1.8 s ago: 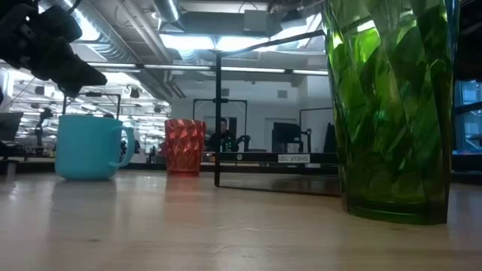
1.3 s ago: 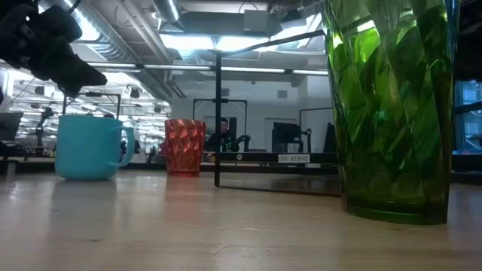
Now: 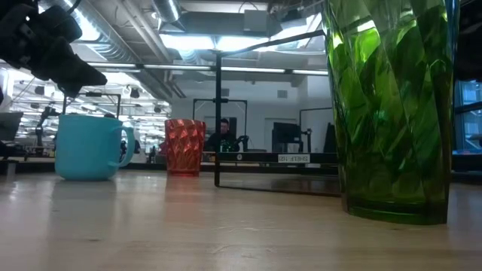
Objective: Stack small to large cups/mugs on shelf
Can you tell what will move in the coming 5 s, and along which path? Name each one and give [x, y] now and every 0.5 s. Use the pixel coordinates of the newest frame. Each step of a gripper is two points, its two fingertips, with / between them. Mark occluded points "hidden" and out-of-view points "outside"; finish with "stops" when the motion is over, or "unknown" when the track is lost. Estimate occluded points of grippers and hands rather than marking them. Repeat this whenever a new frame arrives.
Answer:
robot's left gripper: [104, 83]/[103, 81] [104, 83]/[103, 81] [109, 77]/[107, 75] [120, 26]/[119, 24] outside outside outside [81, 31]/[81, 29] [81, 56]/[78, 52] [95, 56]/[92, 50] [111, 50]/[111, 42]
robot's right gripper: [423, 50]/[414, 54] [412, 51]/[405, 55] outside outside outside stops

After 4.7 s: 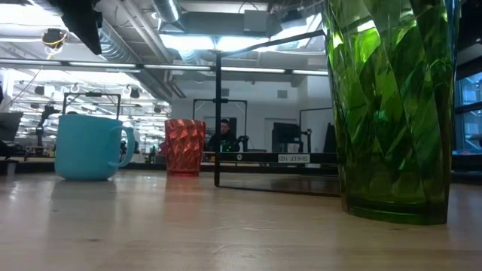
robot's left gripper: [99, 54]/[97, 48] [123, 48]/[124, 40] [138, 45]/[139, 37] [138, 38]/[140, 29] [137, 36]/[139, 28] [138, 40]/[140, 33] [135, 42]/[135, 35] [136, 45]/[136, 40] stops
robot's right gripper: outside outside outside outside outside [447, 12]/[447, 21] outside outside outside outside outside

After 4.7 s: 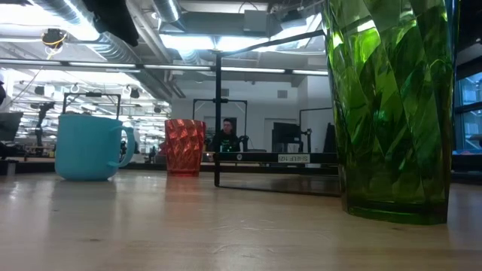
smooth orange cup: hidden hidden hidden hidden [468, 112] [425, 99] [375, 96] [341, 107] [324, 110] [319, 108] [319, 111]
robot's right gripper: outside outside outside outside outside [441, 64]/[442, 64] [375, 73]/[375, 73] [343, 100]/[344, 101] [334, 109]/[335, 110] [329, 102]/[330, 102] [328, 103]/[330, 104]

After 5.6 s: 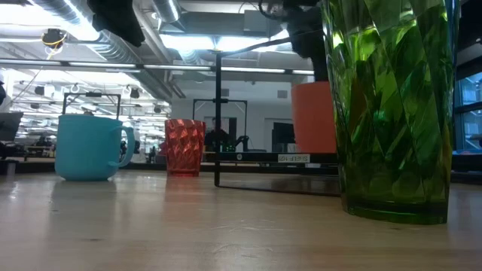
robot's left gripper: [141, 47]/[143, 42] [138, 47]/[140, 42] [90, 89]/[89, 86] [91, 105]/[90, 102] [96, 113]/[94, 110] [92, 113]/[88, 110] [88, 127]/[85, 124] [110, 108]/[109, 105] [96, 121]/[95, 119] [94, 125]/[93, 123] [92, 138]/[92, 137]
robot's right gripper: [316, 96]/[324, 100] [277, 33]/[283, 40] outside/[275, 4] [271, 1]/[281, 14] [273, 8]/[284, 21] [274, 9]/[284, 21] [275, 11]/[285, 22] [276, 14]/[287, 25] [276, 15]/[287, 25] [278, 16]/[288, 26] [279, 18]/[290, 27]

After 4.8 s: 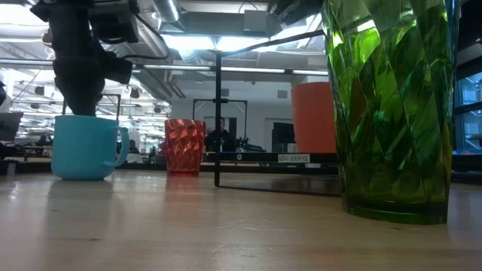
light blue mug: [88, 148] [95, 147] [123, 123] [163, 88] [197, 84] [232, 79] [256, 84] [271, 93] [282, 96] [292, 101] [302, 94]
robot's left gripper: [90, 134]/[90, 132] [99, 138]/[100, 138] [109, 129]/[109, 129] [162, 63]/[162, 63] [215, 46]/[216, 46] [239, 71]/[239, 71] [248, 88]/[248, 88] [268, 95]/[268, 95] [276, 98]/[276, 98] [281, 102]/[282, 102] [291, 100]/[291, 100]
robot's right gripper: [278, 16]/[289, 26] [280, 18]/[291, 28] [283, 21]/[294, 31] [293, 28]/[304, 36] outside outside [366, 6]/[377, 11] [358, 2]/[368, 9] stops

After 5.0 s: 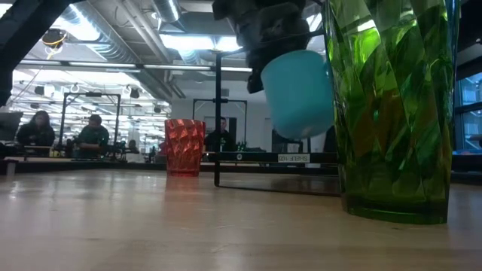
light blue mug: [302, 94] [300, 98] [297, 107] [298, 112] [301, 111] stops
robot's left gripper: [291, 100]/[291, 100] [290, 103]/[290, 102] [289, 102]/[290, 99] [290, 109]/[291, 106] [294, 102]/[296, 98] [293, 104]/[295, 98] [295, 70]/[297, 63] [304, 42]/[305, 33] [276, 27]/[278, 21] [258, 35]/[261, 31] [256, 40]/[258, 36]
robot's right gripper: [358, 3]/[369, 9] [358, 3]/[369, 9] [358, 3]/[369, 9] [359, 3]/[370, 10] [359, 4]/[370, 10] [359, 4]/[370, 10] [364, 8]/[375, 14] [389, 20]/[390, 21] [402, 84]/[402, 84] [401, 117]/[401, 117] [376, 116]/[376, 116]

